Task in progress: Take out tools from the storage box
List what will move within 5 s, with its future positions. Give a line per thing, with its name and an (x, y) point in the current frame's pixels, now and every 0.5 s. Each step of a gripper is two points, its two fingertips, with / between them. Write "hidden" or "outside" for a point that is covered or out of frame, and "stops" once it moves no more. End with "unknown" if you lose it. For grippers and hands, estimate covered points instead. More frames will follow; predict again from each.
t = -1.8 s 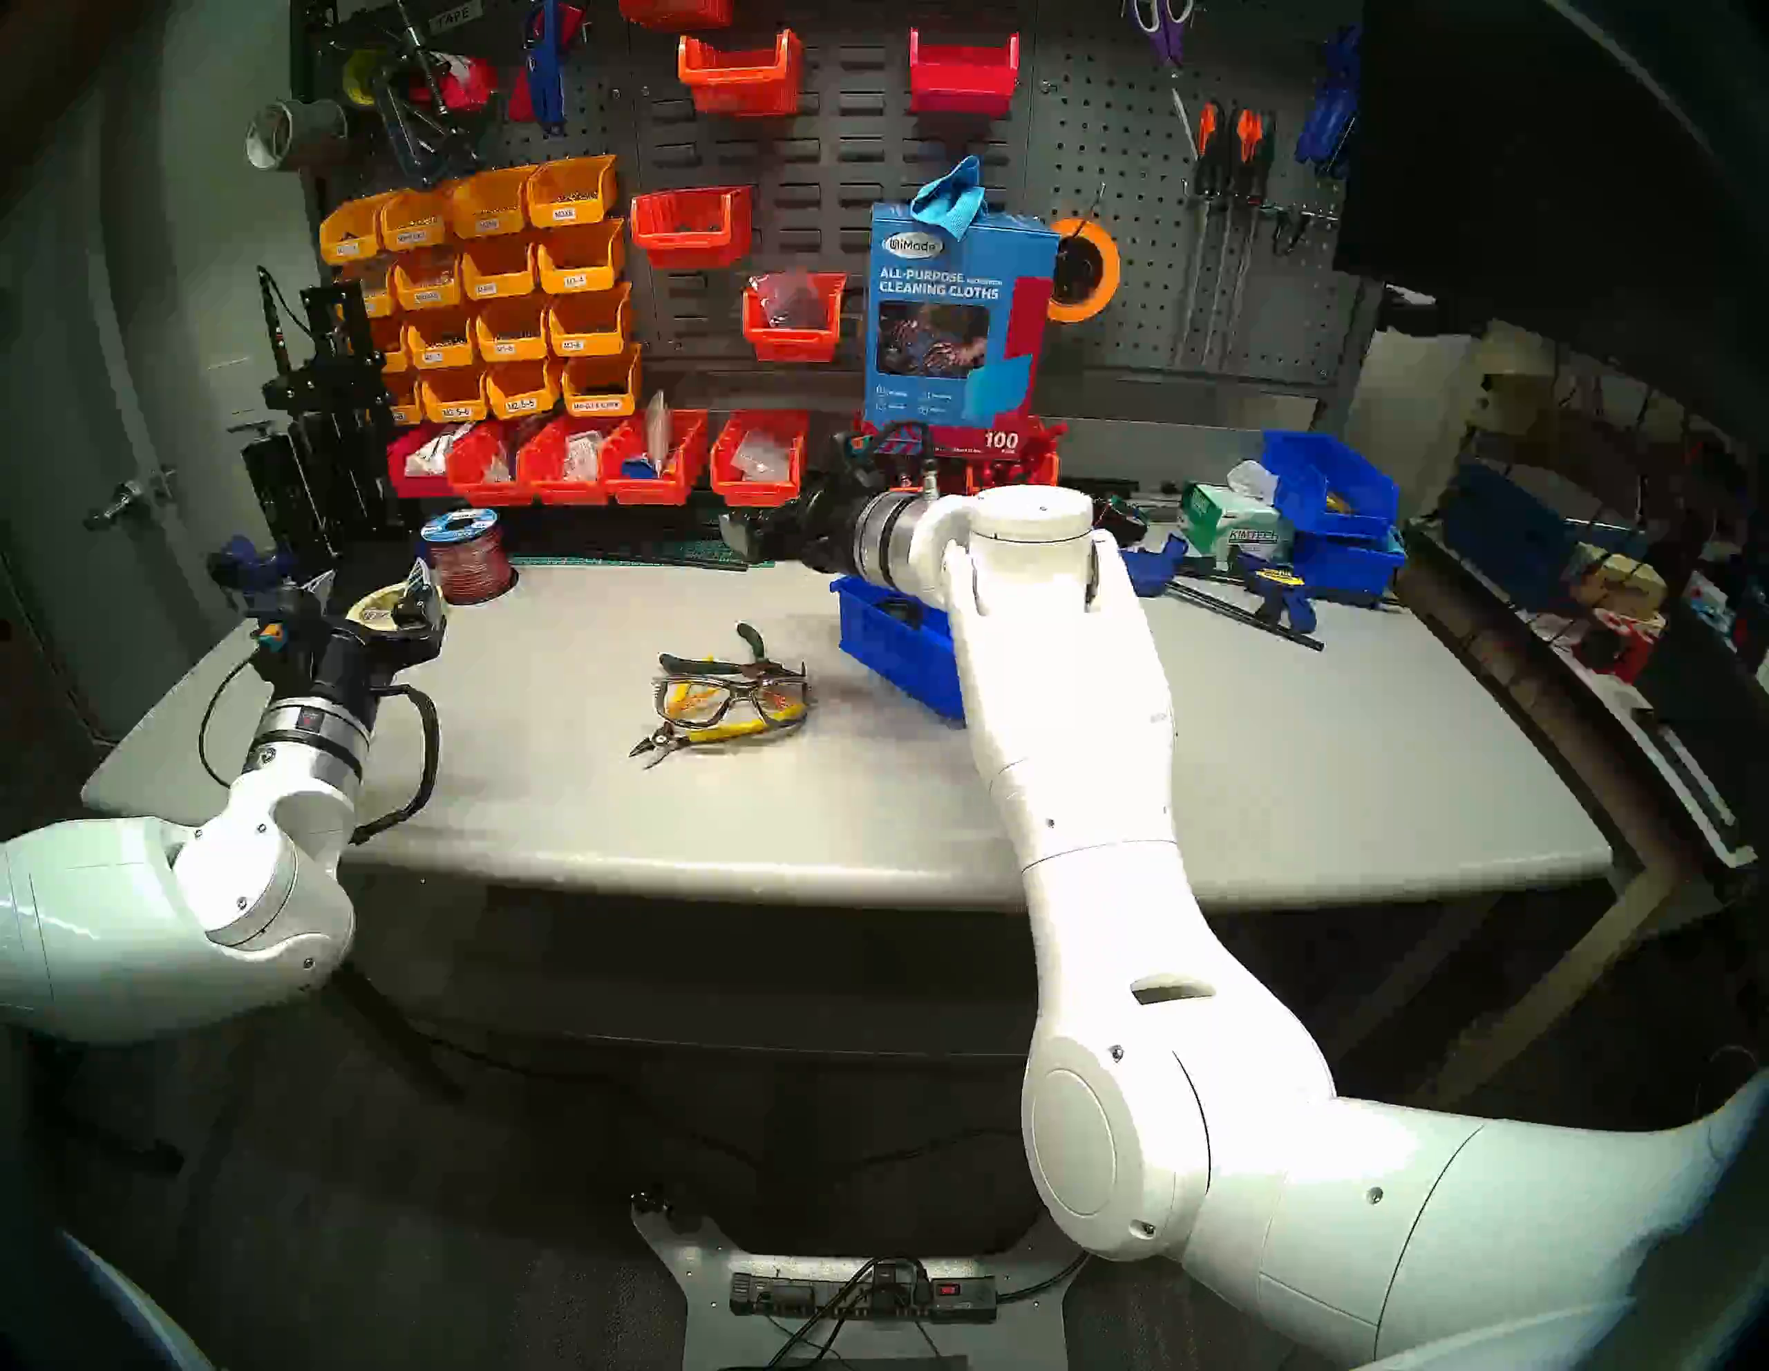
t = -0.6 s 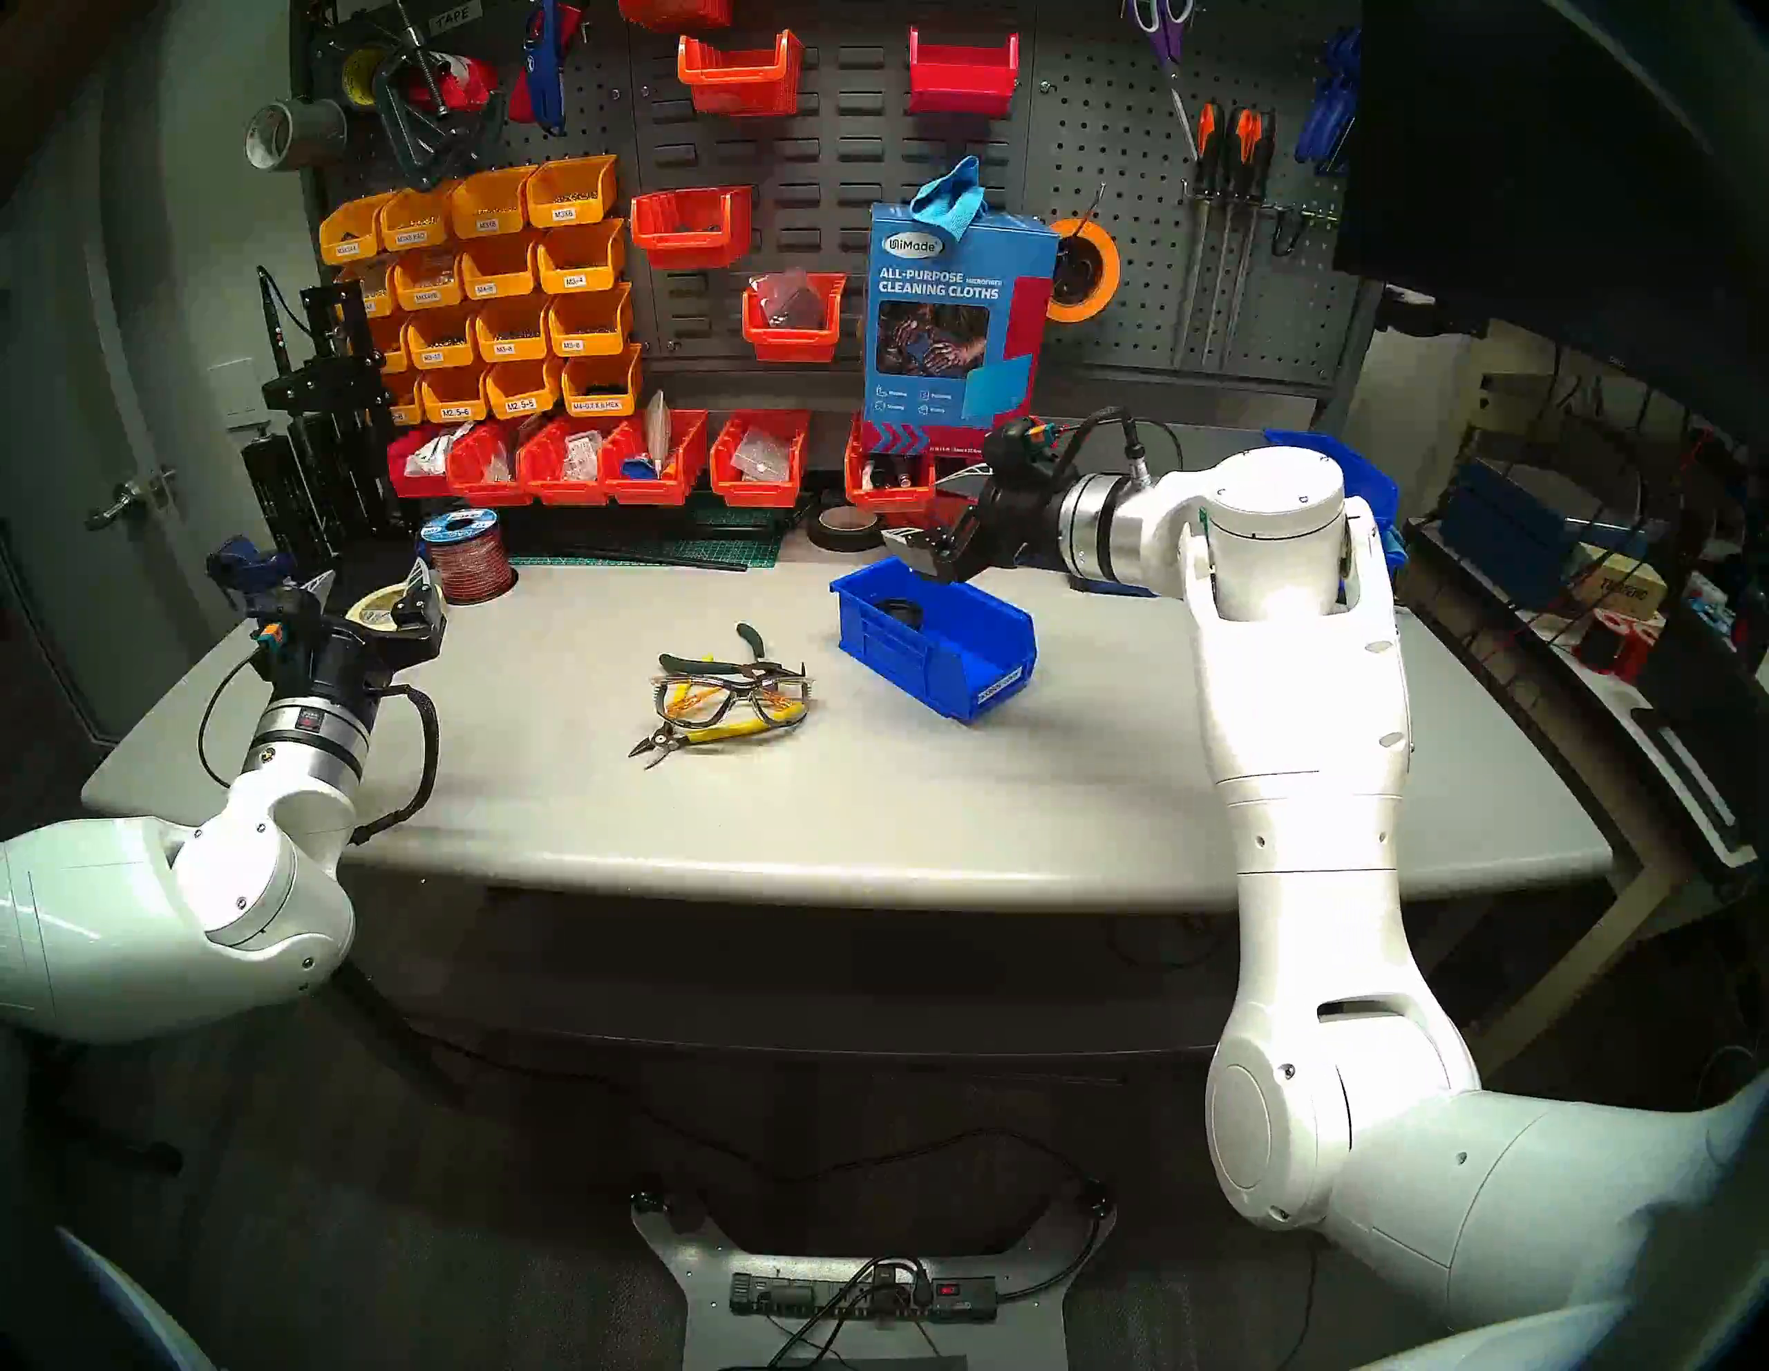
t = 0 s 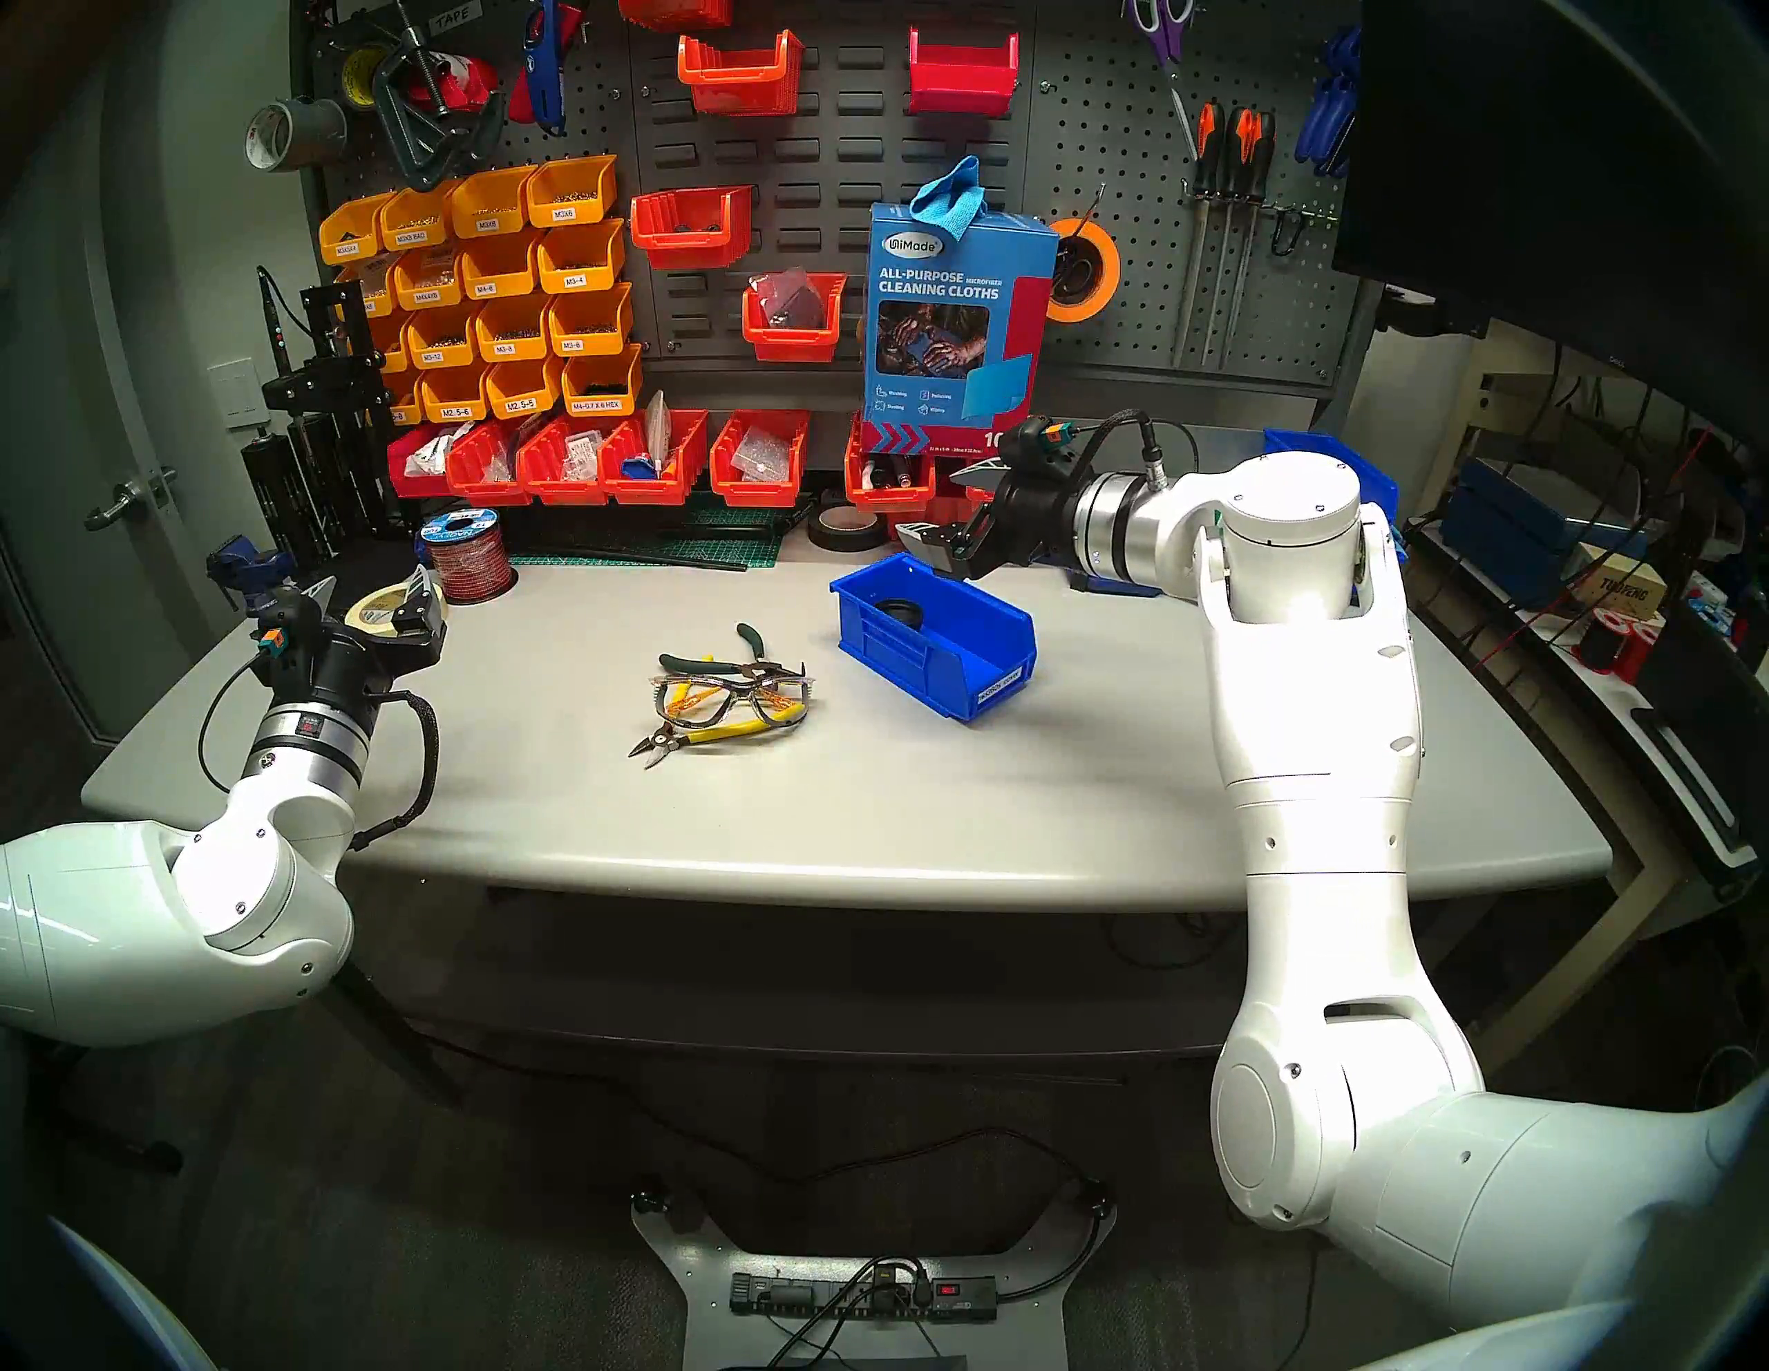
robot's right gripper: (988, 483)/(937, 532) (986, 482)/(935, 531) (996, 508)/(959, 568) (960, 525)/(945, 600) (951, 528)/(954, 606) (953, 534)/(970, 609) (918, 559)/(943, 630) (901, 563)/(930, 632) (897, 559)/(928, 627) (919, 559)/(951, 625) (927, 591)/(952, 638)

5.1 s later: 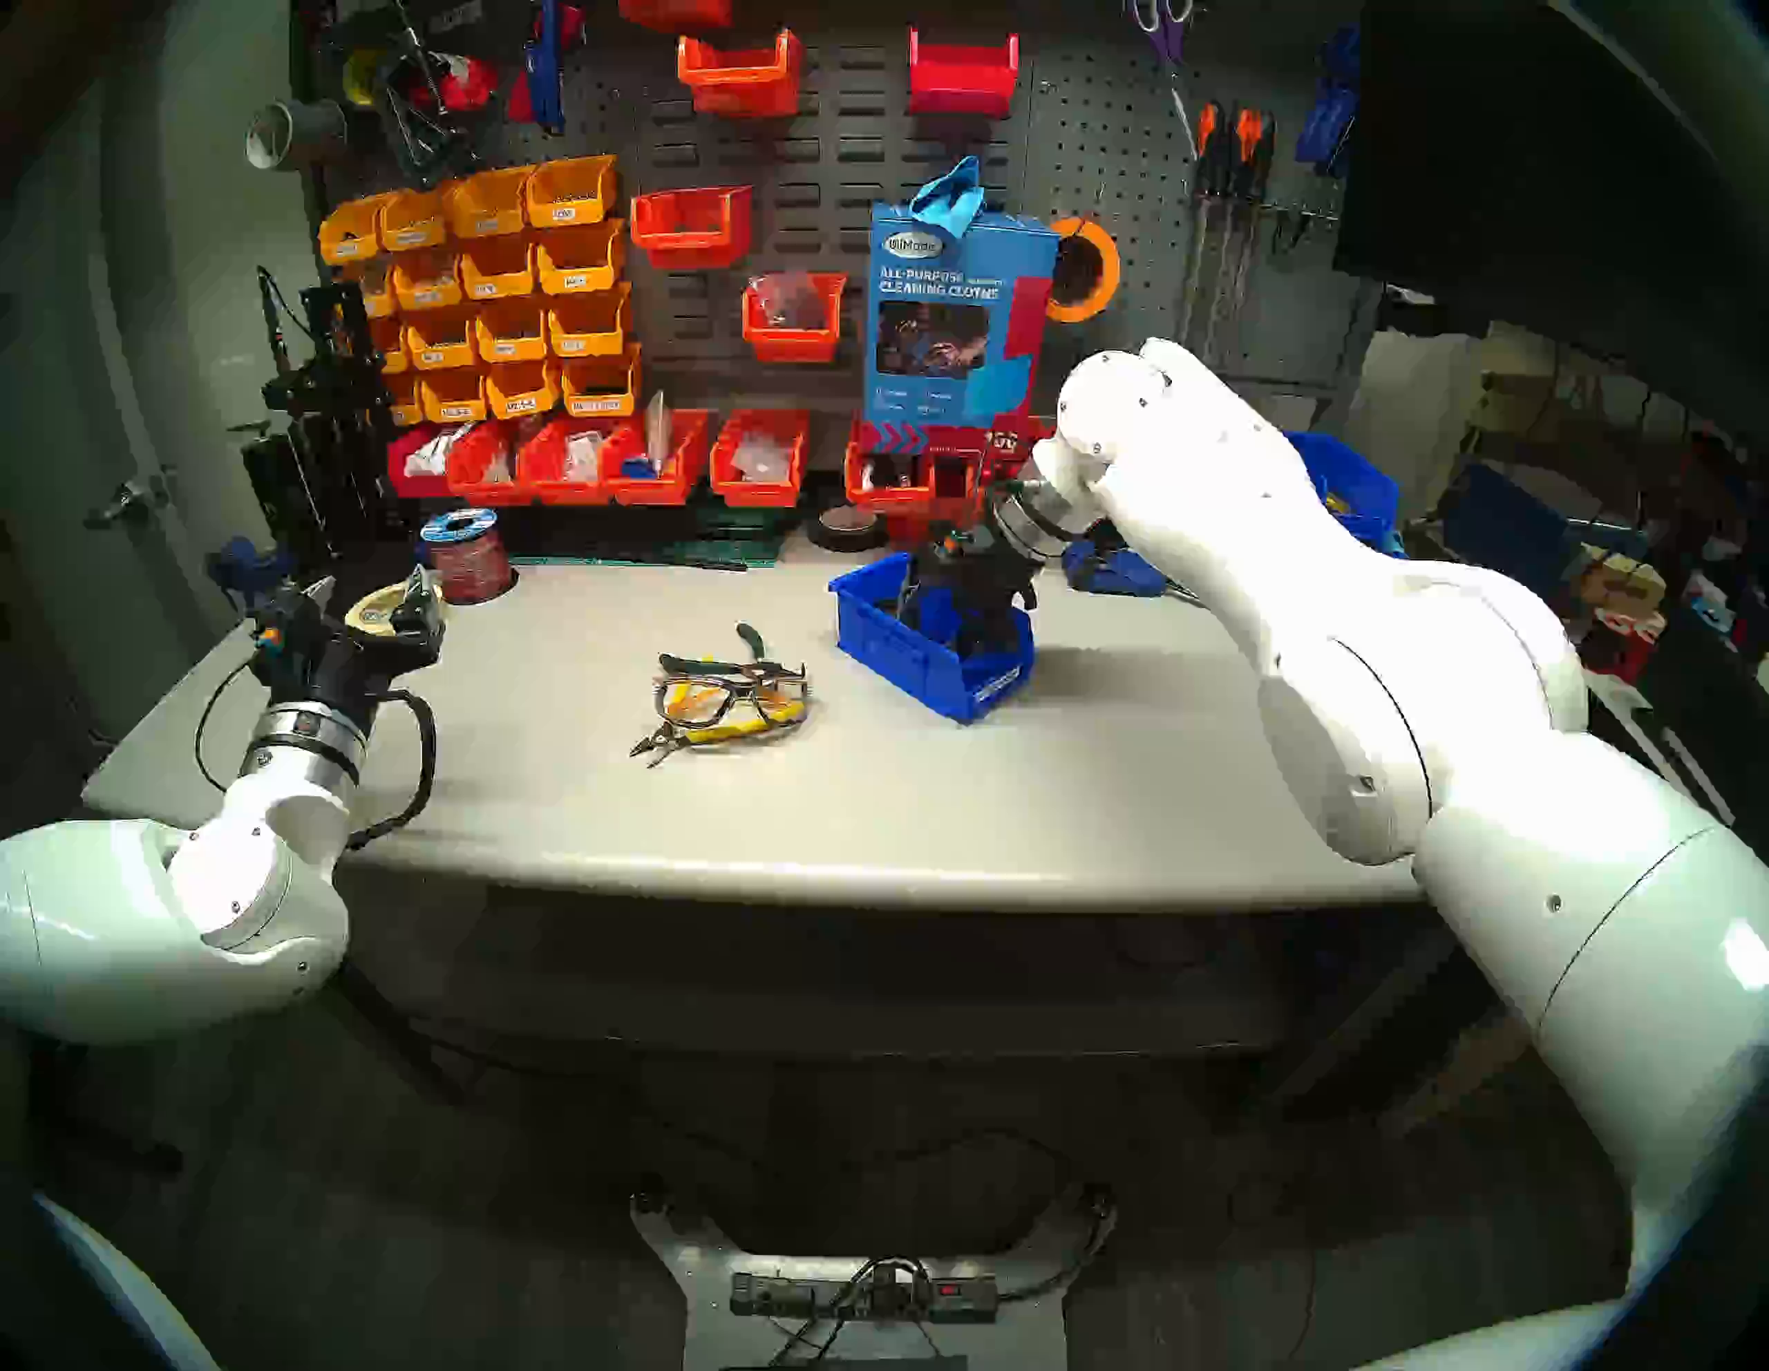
blue storage bin: (932, 636) (923, 630) (913, 628) (904, 628) stops
small black cup: (898, 616) (890, 611) (882, 609) (874, 611) (874, 611) (876, 608) (876, 605) (875, 605) (870, 602) (867, 599) (862, 589)
robot's right gripper: (925, 596)/(951, 643) (918, 600)/(940, 638) (911, 604)/(929, 634) (897, 599)/(918, 637) (891, 591)/(917, 637) (892, 584)/(920, 632) (901, 574)/(925, 620) (900, 564)/(920, 606) (893, 577)/(905, 601) (888, 586)/(896, 602) (881, 600)/(882, 602)

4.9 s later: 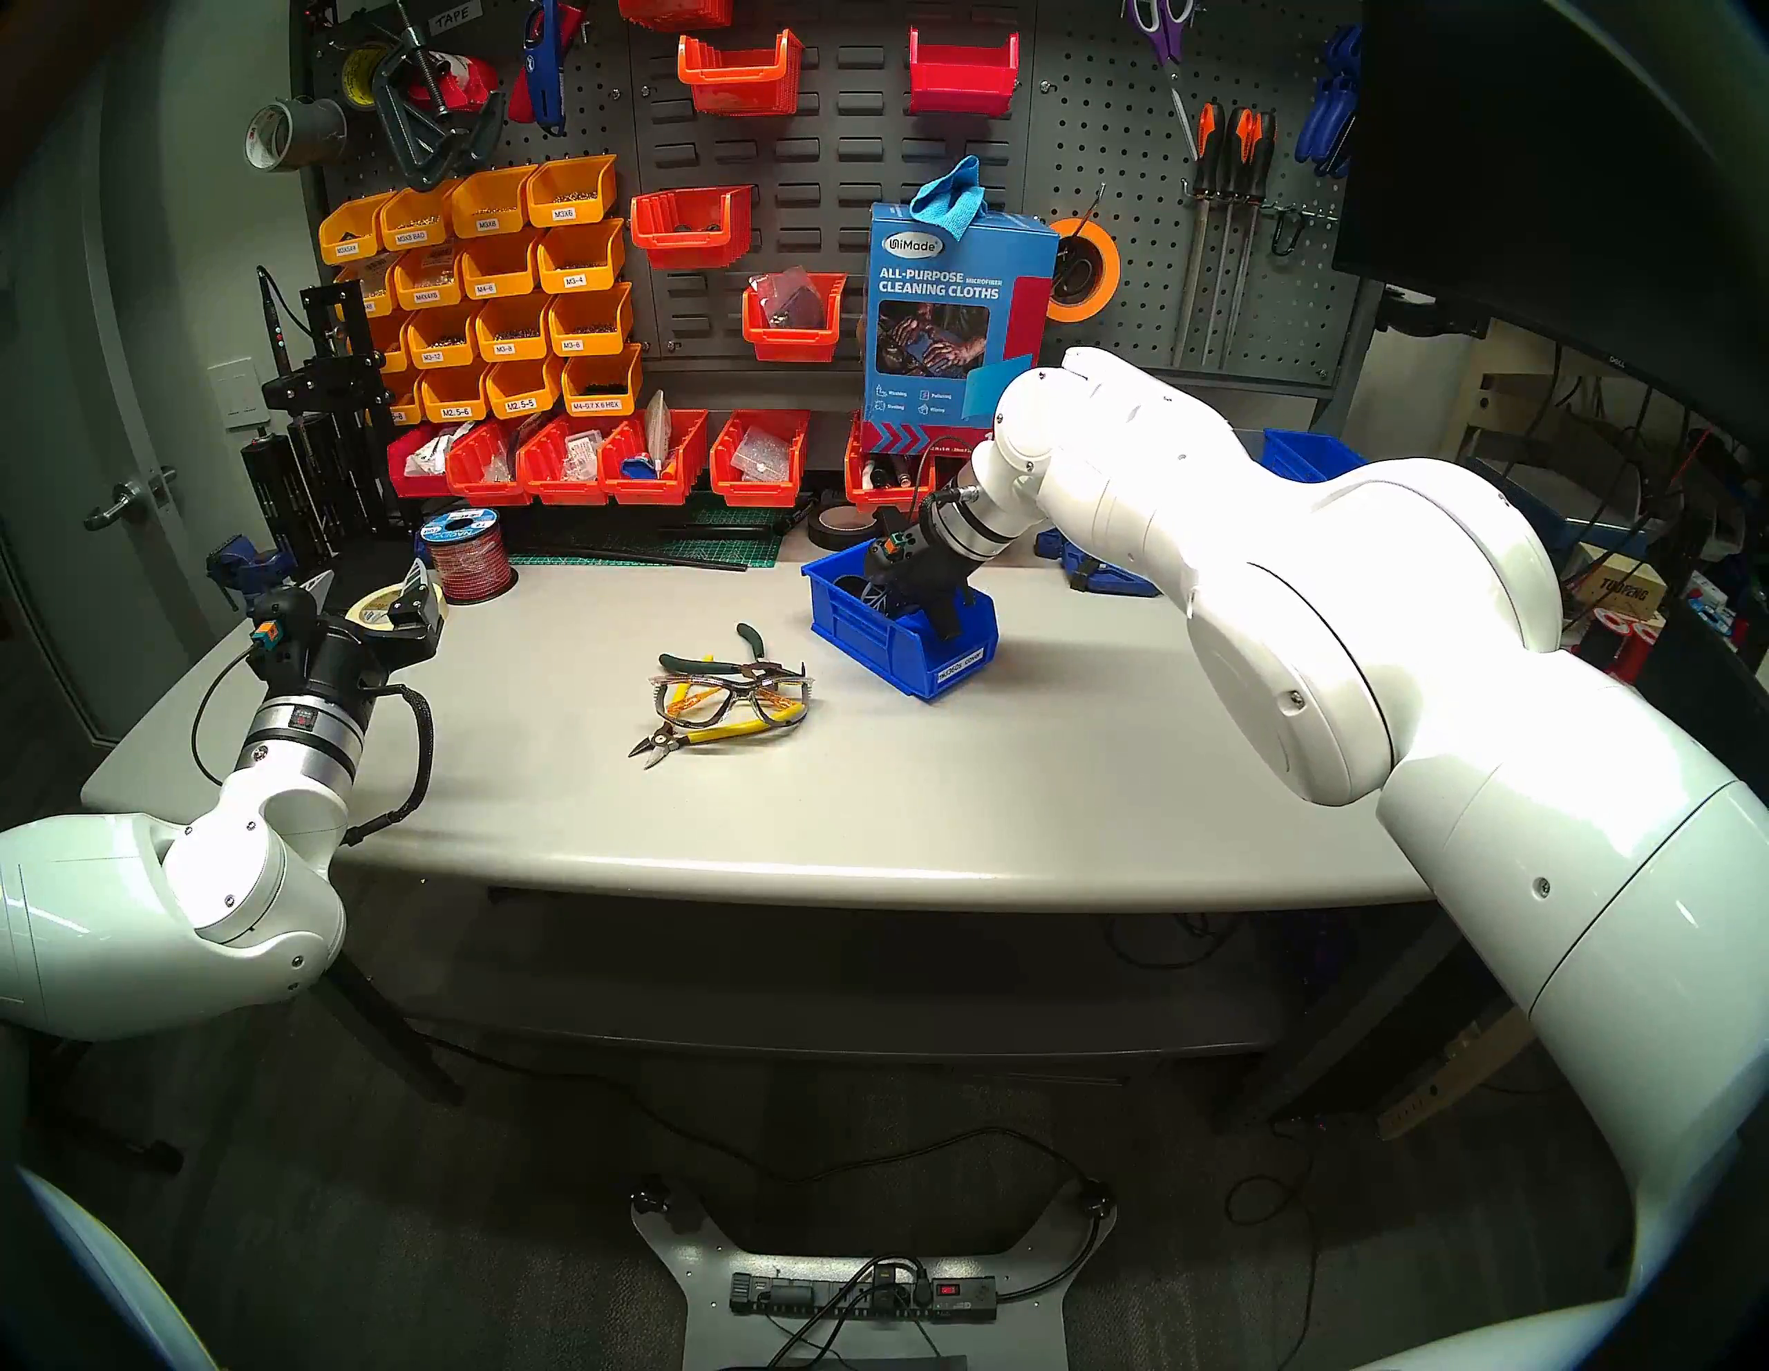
small black cup: (862, 594) (862, 570) (848, 552) (775, 559) (702, 567) (681, 601) (660, 635) (638, 669) stops
safety glasses: (733, 697) (733, 697) (733, 697) (733, 697) (733, 697) (740, 694) (747, 691) (755, 688) (756, 680) stops
robot's right gripper: (883, 600)/(884, 602) (879, 589)/(880, 591) (888, 549)/(889, 551) (830, 538)/(831, 540) (740, 562)/(741, 564) (739, 636)/(740, 638) (735, 628)/(739, 636) (729, 583)/(761, 652) (765, 533)/(796, 604) (794, 493)/(820, 566) (840, 498)/(851, 567)

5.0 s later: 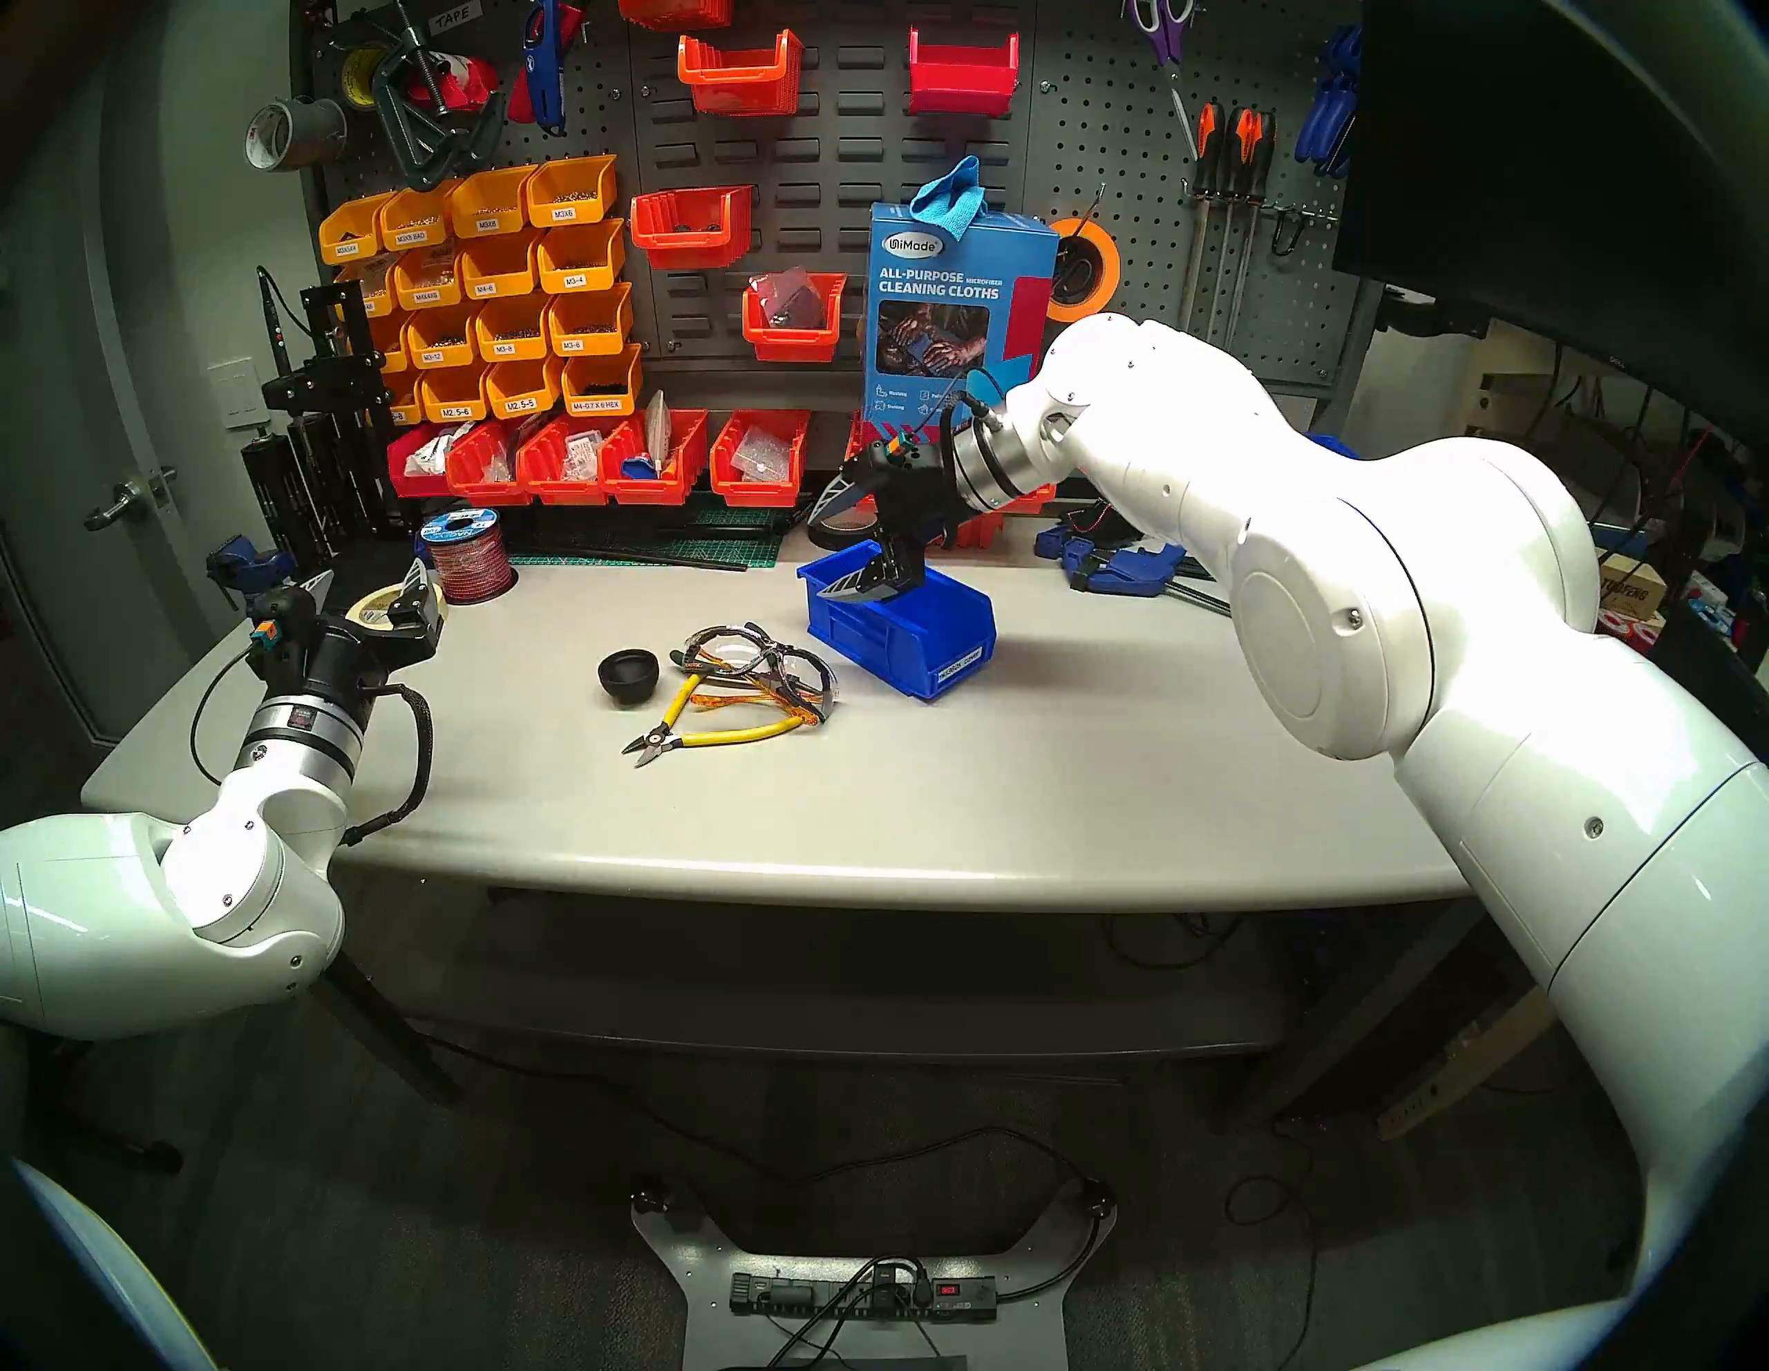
blue storage bin: (898, 619) (898, 619) (900, 619) (901, 619) (909, 618) (918, 616) (940, 611) (973, 608) (1024, 599) (1058, 593) (1093, 589)
robot's right gripper: (840, 498)/(851, 567) (857, 550)/(861, 614) (851, 555)/(855, 618) (823, 537)/(832, 603) (861, 566)/(866, 628) (882, 565)/(885, 625) (903, 561)/(904, 620) (938, 558)/(936, 614) (989, 555)/(982, 608) (1026, 551)/(1016, 601) (1075, 549)/(1060, 596)

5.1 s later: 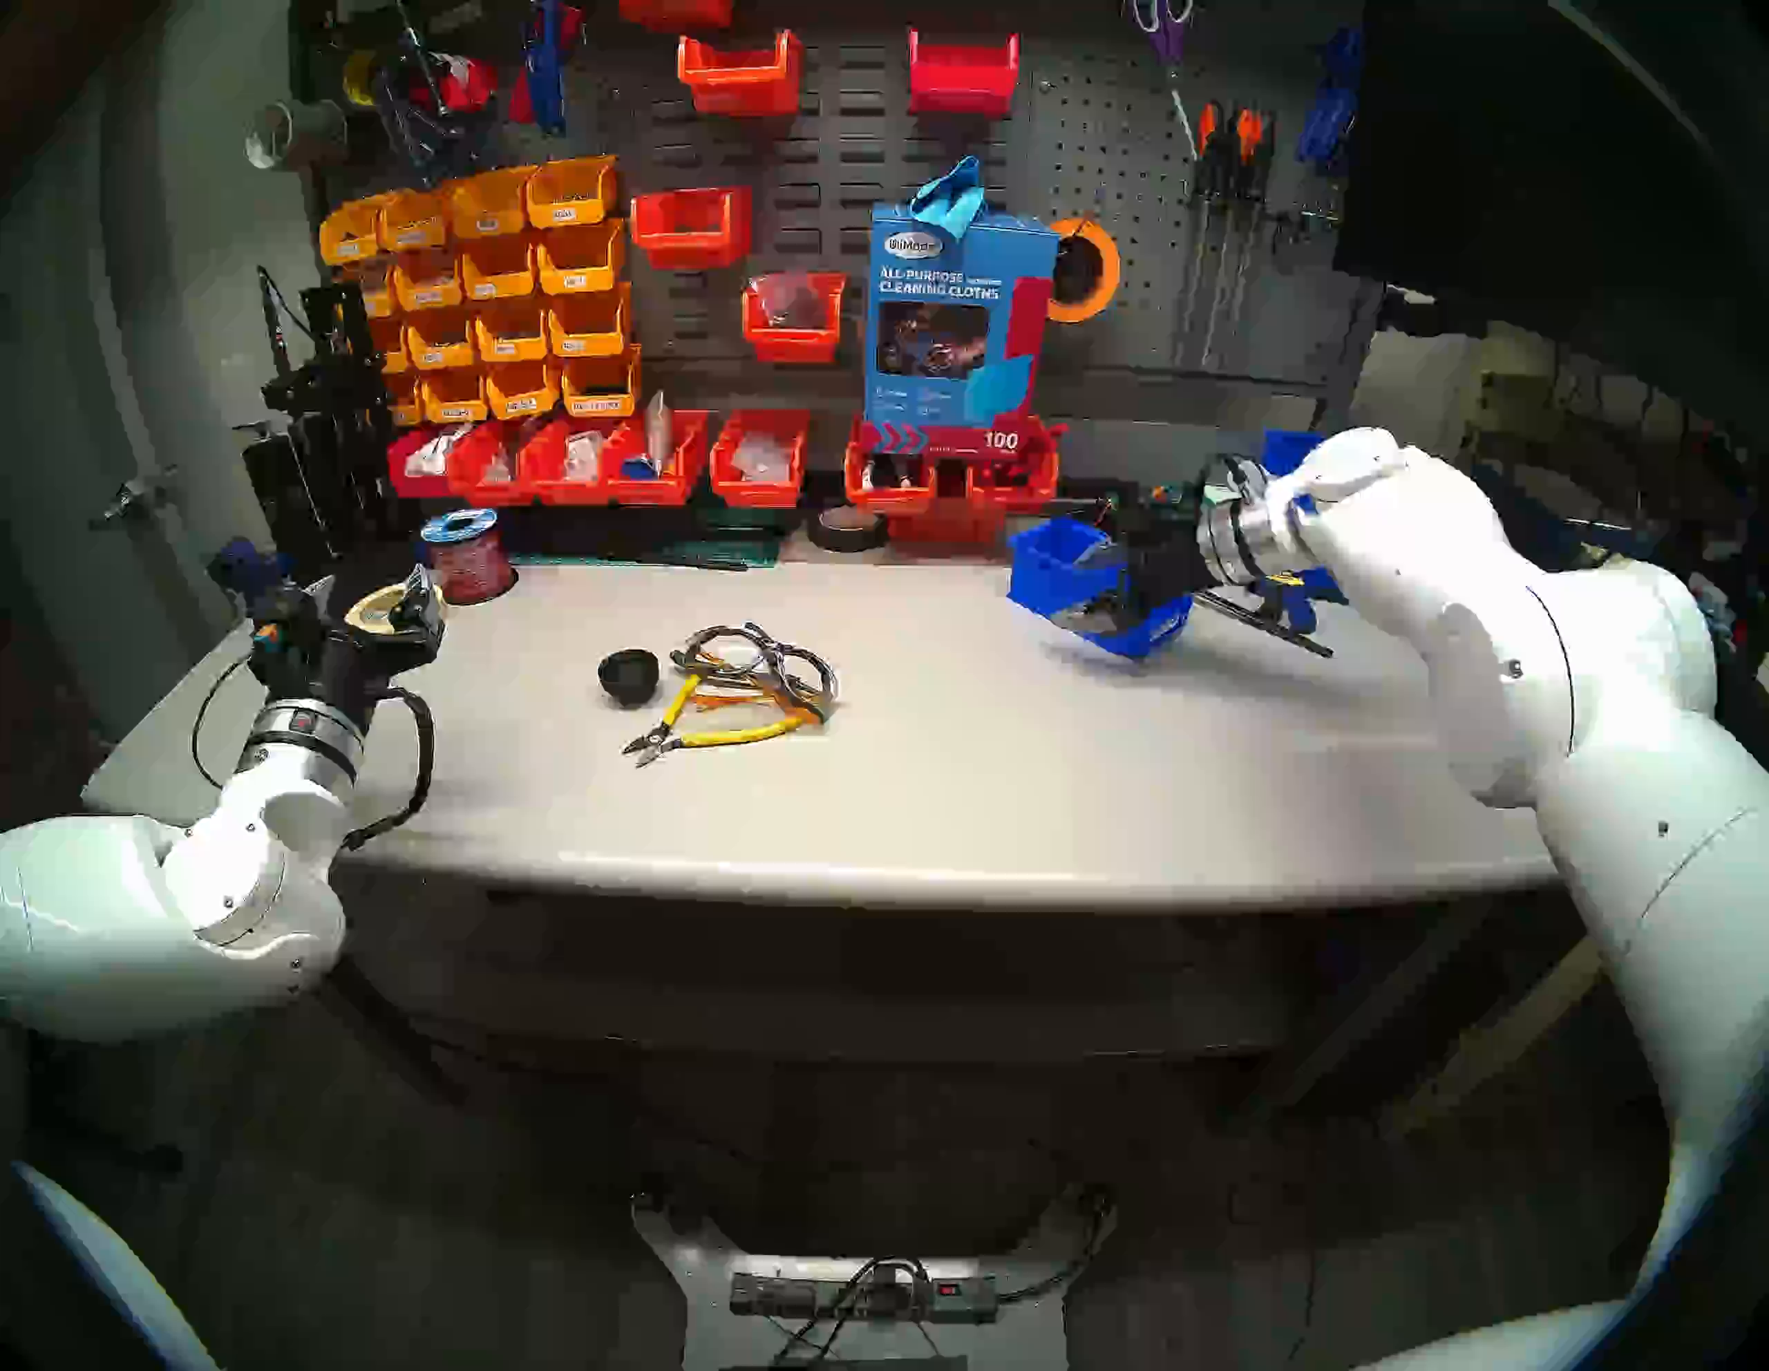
blue storage bin: (1100, 589) (1109, 582) (1128, 575) (1146, 576) (1168, 580) (1185, 587) (1175, 589) (1154, 591) stops
blue bar clamp: (1222, 586) (1223, 586) (1233, 587) (1246, 589) (1254, 592) (1259, 594) (1260, 594) (1260, 594) (1260, 594) (1260, 594) hidden
robot's right gripper: (1091, 554)/(1076, 601) (1161, 599)/(1142, 642) (1171, 614)/(1168, 621) (1189, 616)/(1187, 621) (1216, 620)/(1213, 625) (1229, 634)/(1227, 639) (1213, 618)/(1198, 656) (1132, 527)/(1125, 578) (1065, 434)/(1065, 496) (933, 430)/(939, 497) (842, 519)/(838, 577)

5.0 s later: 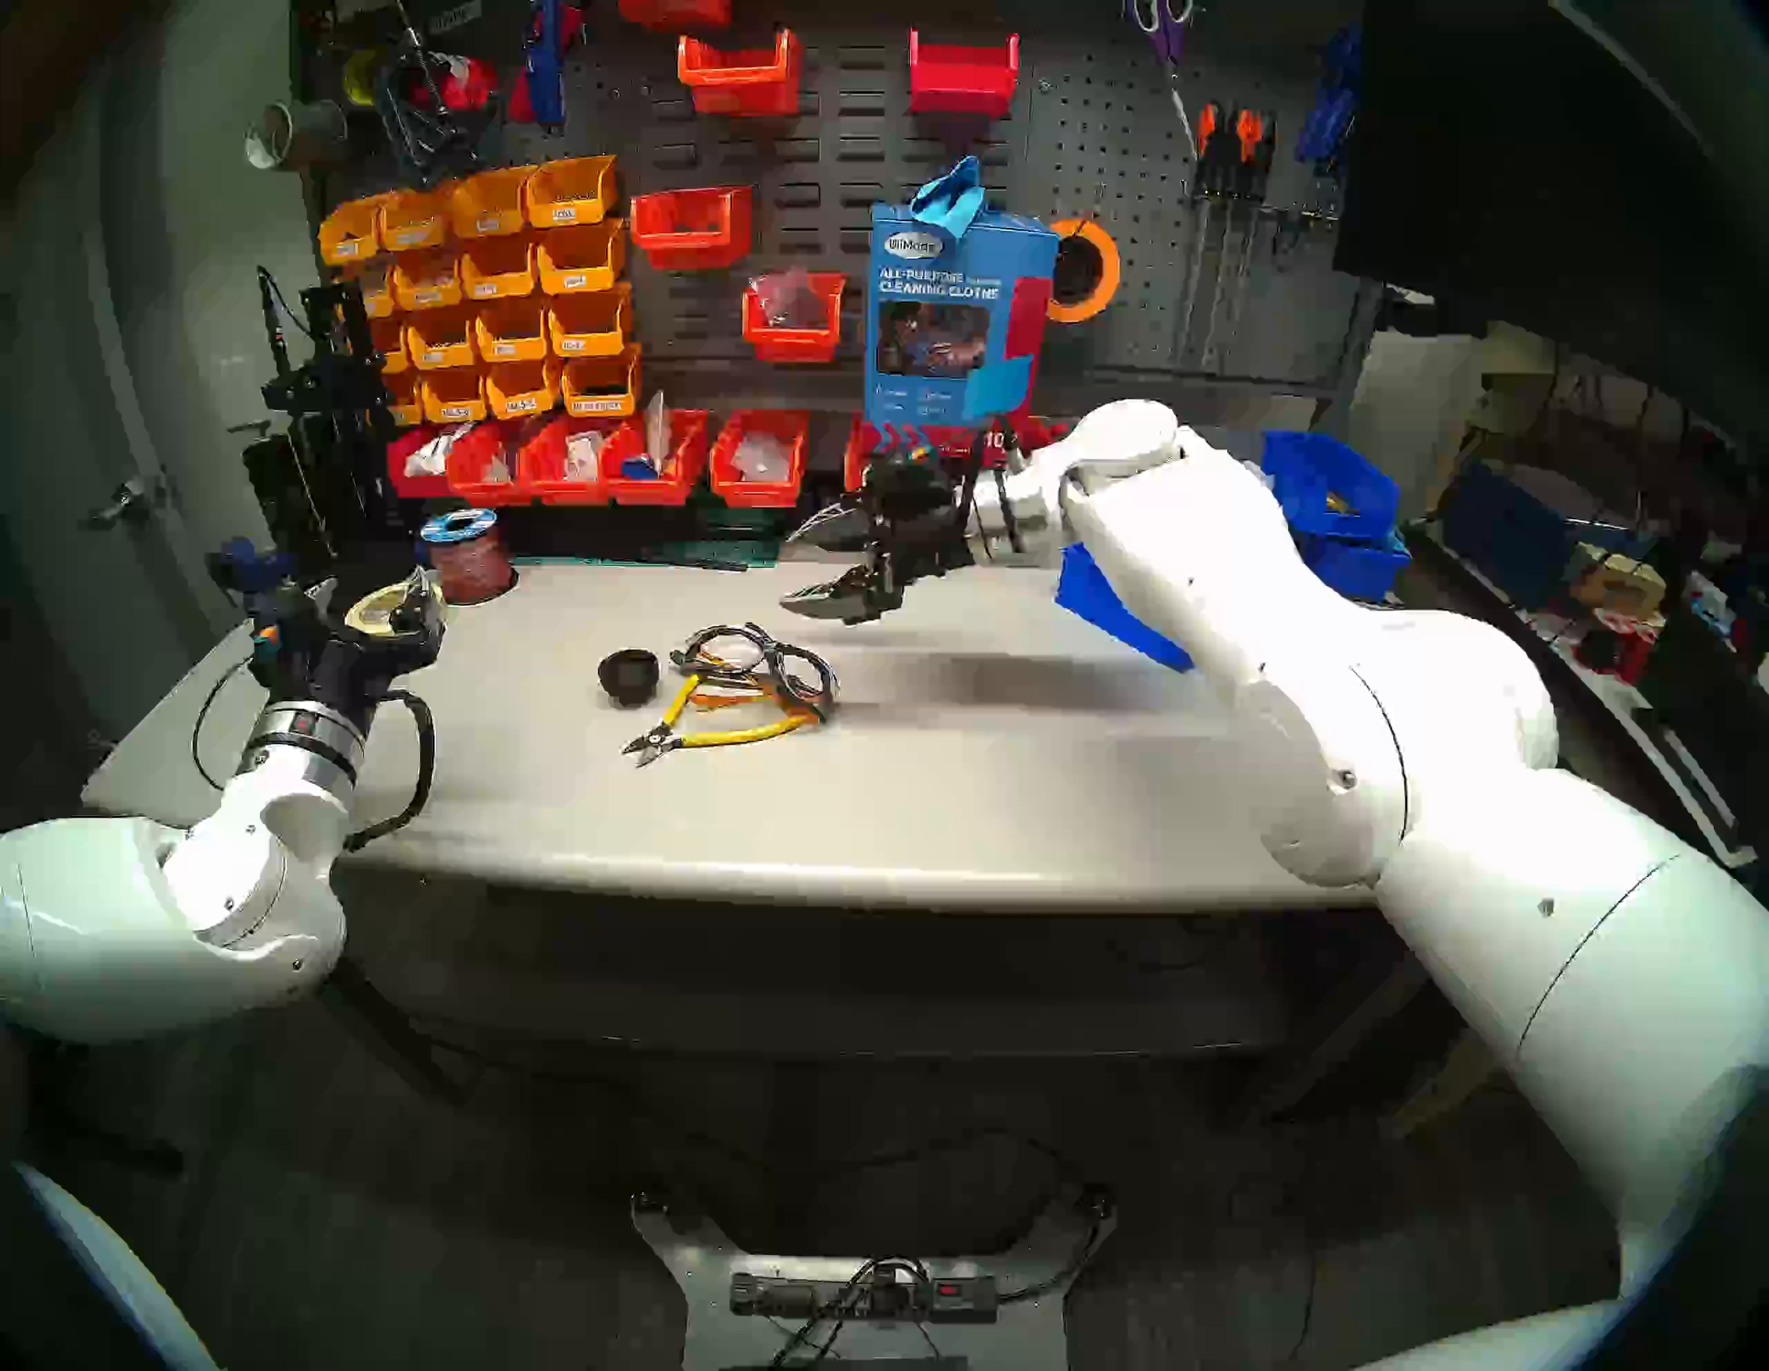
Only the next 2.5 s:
robot's right gripper: (842, 519)/(838, 577) (801, 539)/(783, 589) (837, 523)/(806, 565) (896, 532)/(857, 565) (922, 526)/(875, 554) (937, 524)/(885, 548)

